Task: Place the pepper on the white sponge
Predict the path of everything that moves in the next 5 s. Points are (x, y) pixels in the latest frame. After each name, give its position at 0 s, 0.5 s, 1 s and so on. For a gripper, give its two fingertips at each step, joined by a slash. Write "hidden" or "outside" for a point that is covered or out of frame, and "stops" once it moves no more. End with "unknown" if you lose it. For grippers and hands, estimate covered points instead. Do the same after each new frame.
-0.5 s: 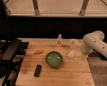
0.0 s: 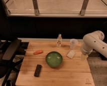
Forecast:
robot's right gripper: (82, 61)/(80, 51) (82, 61)/(80, 51) (82, 61)/(80, 51) (82, 61)/(79, 51) (75, 58)/(72, 49) (69, 57)/(65, 48) (62, 55)/(58, 47) (57, 54)/(52, 46) (51, 54)/(47, 46) (47, 54)/(43, 46) (46, 53)/(42, 46)

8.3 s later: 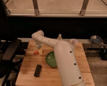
red pepper: (38, 52) (38, 52) (38, 52) (38, 52) (39, 51) (39, 51) (40, 50) (40, 49) (41, 48) (41, 48) (42, 47)
robot's right gripper: (41, 55)/(38, 49) (40, 56)/(38, 50) (39, 55)/(37, 50) (39, 55)/(37, 50) (38, 53)/(38, 52) (34, 51)/(34, 50) (34, 50)/(33, 48) (37, 49)/(36, 48) (36, 49)/(36, 48) (38, 49)/(37, 47) (38, 49)/(37, 47)

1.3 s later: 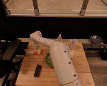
red pepper: (38, 52) (39, 52) (39, 51) (40, 50) (40, 49) (41, 49) (41, 48) (41, 47) (42, 47) (42, 46) (43, 45)
robot's right gripper: (39, 55)/(37, 50) (38, 53)/(37, 51) (36, 52)/(36, 52) (33, 50)/(33, 49) (36, 49)/(35, 48) (36, 49)/(35, 48) (38, 49)/(37, 47) (39, 49)/(38, 47) (39, 49)/(38, 47) (40, 48)/(39, 46) (43, 46)/(42, 44)

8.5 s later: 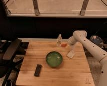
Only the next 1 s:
red pepper: (65, 45) (66, 46) (68, 49)
robot's right gripper: (66, 47)/(66, 45) (68, 48)/(68, 45) (68, 51)/(68, 48)

